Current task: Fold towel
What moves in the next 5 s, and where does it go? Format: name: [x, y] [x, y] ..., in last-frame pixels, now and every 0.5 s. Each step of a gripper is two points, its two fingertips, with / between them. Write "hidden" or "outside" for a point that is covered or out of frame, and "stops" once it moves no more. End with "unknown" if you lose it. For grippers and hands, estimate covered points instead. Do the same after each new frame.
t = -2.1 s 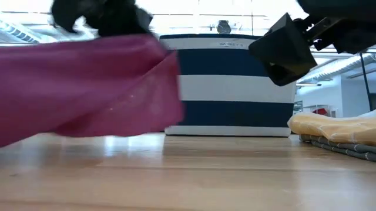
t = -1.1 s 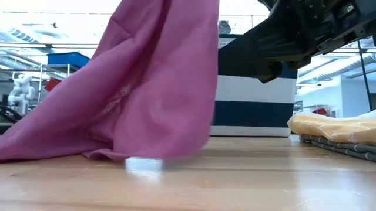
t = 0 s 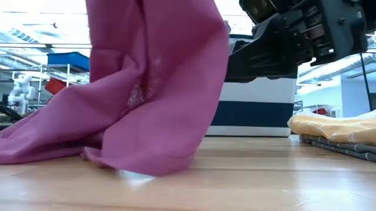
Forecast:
pink towel: [132, 94] [101, 119] [82, 135] [82, 135] [83, 136] [90, 136] [97, 94] [192, 101] [254, 120] [255, 120] [256, 118]
robot's left gripper: outside outside outside outside [26, 4]/outside [26, 4]/outside outside outside [86, 26]/outside [134, 122]/[78, 135] [156, 137]/[98, 154]
robot's right gripper: [212, 73]/[202, 77] [213, 74]/[200, 80] [220, 67]/[202, 77] [205, 103]/[184, 107] [199, 128]/[181, 129] [220, 140]/[219, 140] outside outside outside outside outside

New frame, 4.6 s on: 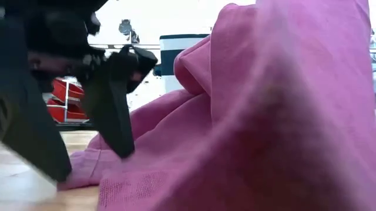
pink towel: [256, 120] [256, 117] [256, 117] [219, 82] [183, 47] [157, 24] [164, 49] [187, 93] [191, 97] stops
robot's left gripper: [129, 148]/[65, 167] [156, 134]/[95, 149] [171, 162]/[124, 185] [159, 176]/[157, 178] outside outside outside outside [134, 19]/[125, 16] [117, 67]/[108, 69] [117, 108]/[108, 108]

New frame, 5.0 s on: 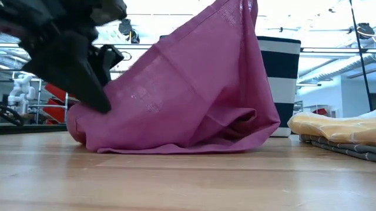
pink towel: [191, 97] [191, 98] [191, 97] [224, 86] [257, 75] [202, 68] [87, 63] [51, 65] [68, 71] [84, 77] [91, 79]
robot's left gripper: [117, 108]/[108, 108] [98, 127]/[88, 130] [98, 129]/[97, 129] [121, 104]/[120, 104] outside outside outside outside outside outside outside
robot's right gripper: outside outside outside outside outside outside outside outside [208, 2]/[204, 16] outside outside

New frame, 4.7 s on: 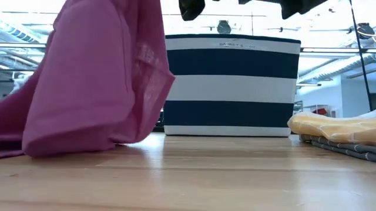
pink towel: [91, 79] [91, 78] [91, 77] [91, 76] [91, 76] [91, 76] [110, 88] [152, 96] [166, 104] [172, 113] [173, 114]
robot's left gripper: outside outside outside outside outside outside outside [129, 25]/[129, 25] [136, 82]/[132, 83] [123, 105]/[123, 106] [114, 108]/[115, 106]
robot's right gripper: outside outside [128, 1]/[126, 17] [141, 47]/[136, 58] [147, 66]/[144, 70] [150, 73]/[148, 75] [176, 92]/[176, 92] [246, 46]/[246, 46] [299, 49]/[299, 49] [300, 51]/[300, 51] [298, 55]/[298, 55]

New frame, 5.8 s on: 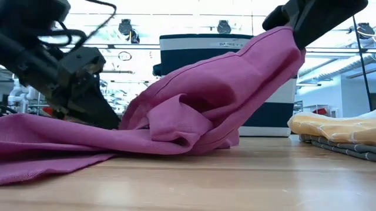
pink towel: [173, 114] [173, 114] [176, 116] [198, 109] [219, 101] [182, 76] [32, 120] [29, 120] [30, 118] stops
robot's left gripper: [115, 127]/[118, 123] [130, 143]/[133, 139] [135, 137]/[135, 136] [120, 23]/[120, 23] outside outside outside outside outside outside outside
robot's right gripper: [290, 51]/[290, 51] [288, 49]/[288, 49] [286, 50]/[286, 50] [296, 13]/[296, 13] outside outside outside outside [112, 4]/[105, 27] [39, 58]/[47, 73] [10, 25]/[22, 49]

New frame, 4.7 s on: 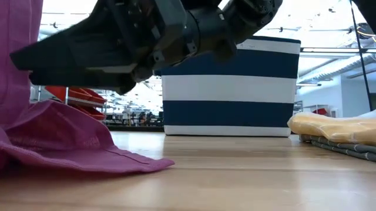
pink towel: [31, 117] [32, 116] [36, 105] [76, 97] [156, 79] [189, 67] [183, 84] [182, 107] [184, 116] [186, 122] [188, 126]
robot's left gripper: outside outside outside outside outside outside outside [123, 7]/[123, 7] [130, 38]/[130, 38] [119, 52]/[119, 52] [122, 68]/[122, 68]
robot's right gripper: [28, 57]/[38, 73] [8, 26]/[17, 43] [35, 50]/[35, 50] outside outside outside outside [238, 4]/[238, 4] [237, 17]/[237, 17] [246, 42]/[246, 42] [251, 66]/[251, 66]

